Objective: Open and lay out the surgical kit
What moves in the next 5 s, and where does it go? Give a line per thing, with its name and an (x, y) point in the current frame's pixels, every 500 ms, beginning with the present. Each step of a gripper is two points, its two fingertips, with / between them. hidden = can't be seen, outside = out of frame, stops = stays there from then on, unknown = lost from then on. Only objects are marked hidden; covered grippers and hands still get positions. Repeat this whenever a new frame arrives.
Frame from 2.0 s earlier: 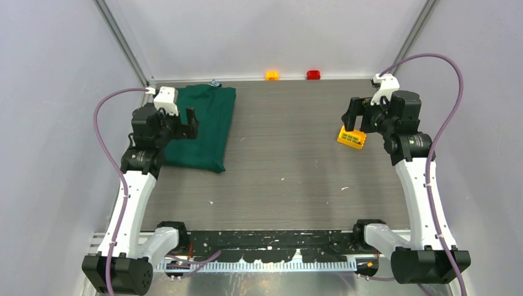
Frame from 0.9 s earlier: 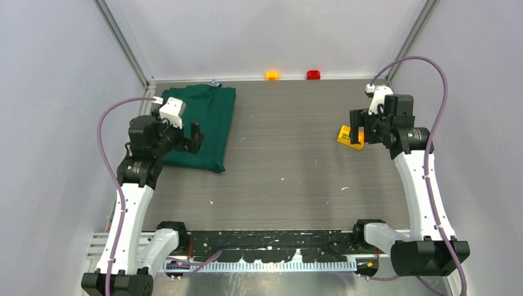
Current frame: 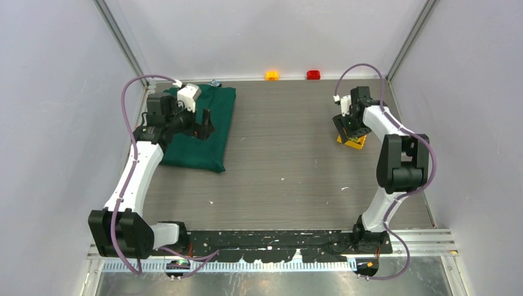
yellow toy block: (351, 137) (356, 136) (357, 119) hidden hidden hidden (355, 99) (352, 92) hidden hidden hidden
robot's left gripper: (193, 121)/(213, 128) (196, 123)/(215, 130) (196, 122)/(216, 129) (200, 115)/(219, 123) (203, 114)/(221, 123) (204, 117)/(222, 126) (204, 117)/(223, 126) (205, 120)/(224, 128) (202, 120)/(222, 128) (170, 124)/(193, 127) (147, 121)/(168, 116)
robot's right gripper: (343, 142)/(357, 137) (349, 139)/(354, 135) (351, 124)/(351, 123) (349, 110)/(350, 104) (348, 113)/(354, 102) (351, 117)/(356, 111) (362, 107)/(365, 105) (352, 100)/(355, 98) (350, 93)/(354, 91) (341, 105)/(356, 100) (328, 124)/(342, 121)

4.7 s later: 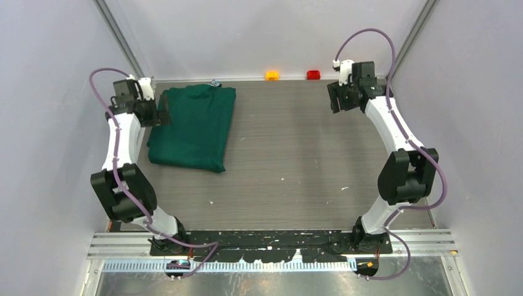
green surgical drape: (195, 128) (195, 128) (195, 128) (197, 128) (245, 136) (261, 143) (272, 148) (273, 147) (286, 136) stops
robot's left gripper: (147, 125)/(170, 122) (150, 122)/(170, 117) (158, 118)/(176, 112) (178, 114)/(192, 108) (239, 111)/(252, 111) (260, 107)/(277, 112) (217, 114)/(237, 118) (228, 147)/(242, 145) (242, 135)/(256, 132) (245, 107)/(263, 113) (317, 130)/(325, 148)
robot's right gripper: (333, 108)/(348, 103) (325, 134)/(338, 131) (324, 135)/(337, 132) (323, 137)/(337, 134) (324, 138)/(338, 135) (326, 139)/(340, 135) (318, 145)/(330, 140) (310, 156)/(320, 155) (320, 145)/(328, 146) (335, 126)/(349, 127) (357, 133)/(372, 137)

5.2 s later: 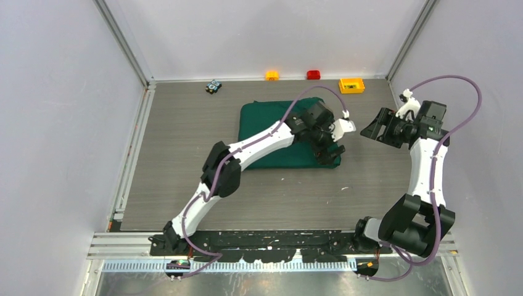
green surgical drape: (288, 135) (288, 135) (288, 135) (275, 134) (252, 134) (244, 140) stops
robot's left gripper: (327, 145)/(333, 163) (328, 155)/(330, 163) (328, 158)/(328, 158) (257, 111)/(257, 111) (132, 158)/(157, 162) (126, 140)/(153, 143) (145, 135)/(171, 135) (147, 135)/(173, 135) (147, 134)/(173, 135) (147, 134)/(173, 135) (151, 134)/(177, 135)
robot's right gripper: (363, 133)/(377, 138) (365, 134)/(378, 140) (366, 135)/(378, 142) (365, 134)/(377, 141) (352, 137)/(365, 142) (284, 141)/(296, 131) (250, 160)/(258, 148) (248, 162)/(254, 154) (248, 162)/(252, 157) (249, 159)/(249, 158) (256, 149)/(256, 149)

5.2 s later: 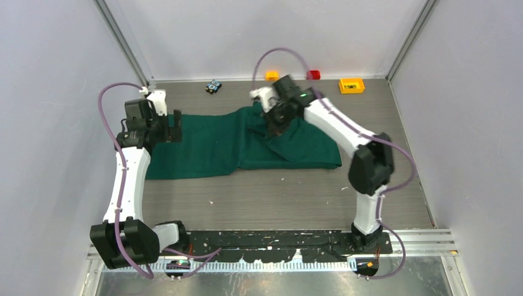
green surgical drape: (244, 140) (279, 133) (279, 141) (279, 141) (279, 141) (279, 141) (280, 141) (282, 141) stops
robot's left gripper: (154, 133)/(179, 133) (161, 129)/(185, 129) (164, 129)/(187, 129) (204, 112)/(221, 112) (239, 108)/(251, 106) (245, 110)/(248, 109) (245, 107)/(245, 107) (247, 103)/(247, 103) (249, 124)/(249, 124) (249, 130)/(249, 130) (248, 132)/(248, 132)
robot's right gripper: (271, 135)/(271, 135) (408, 135)/(408, 135) (413, 156)/(434, 162) (356, 131)/(373, 129) (351, 136)/(367, 135) (351, 137)/(367, 136) (350, 138)/(367, 137) (331, 125)/(346, 119) (299, 121)/(308, 107) (295, 120)/(301, 104) (293, 121)/(294, 110)

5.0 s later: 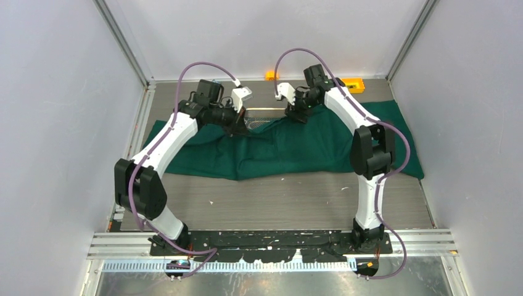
green surgical drape: (284, 144) (283, 150) (282, 156) (280, 162) (279, 162) (279, 162) (279, 162) (276, 163) (270, 165) (263, 168) (261, 168)
robot's left gripper: (248, 132)/(248, 132) (242, 142)/(242, 142) (223, 189)/(224, 197) (203, 154)/(217, 168) (189, 132)/(208, 135) (191, 137)/(206, 140) (193, 140)/(196, 141) (169, 147)/(169, 147) (133, 194)/(136, 195) (122, 186)/(144, 204) (132, 172)/(154, 187)
robot's right gripper: (293, 122)/(294, 109) (306, 133)/(306, 133) (327, 201)/(329, 193) (323, 184)/(331, 168) (316, 168)/(327, 155) (317, 170)/(328, 157) (318, 170)/(329, 158) (321, 169)/(333, 157) (338, 160)/(353, 150) (359, 152)/(377, 147) (357, 147)/(373, 144)

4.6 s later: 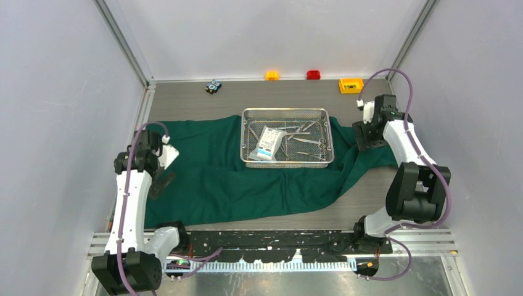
green surgical drape: (261, 168) (261, 168) (261, 168) (261, 168) (265, 169) (271, 171) (275, 174) stops
robot's left gripper: (127, 179)/(148, 195) (133, 171)/(155, 187) (135, 171)/(157, 186) (139, 166)/(160, 182) (153, 158)/(171, 175) (161, 153)/(178, 172) (172, 142)/(189, 158) (199, 130)/(216, 139) (215, 135)/(232, 142) (221, 137)/(230, 141) (226, 139)/(227, 139)
robot's right gripper: (360, 150)/(377, 146) (358, 149)/(373, 146) (362, 153)/(373, 151) (372, 156)/(373, 156) (392, 172)/(393, 172) (404, 206)/(406, 206) (391, 204)/(412, 200) (347, 154)/(362, 150) (336, 142)/(350, 137) (337, 138)/(351, 133) (345, 133)/(359, 128)

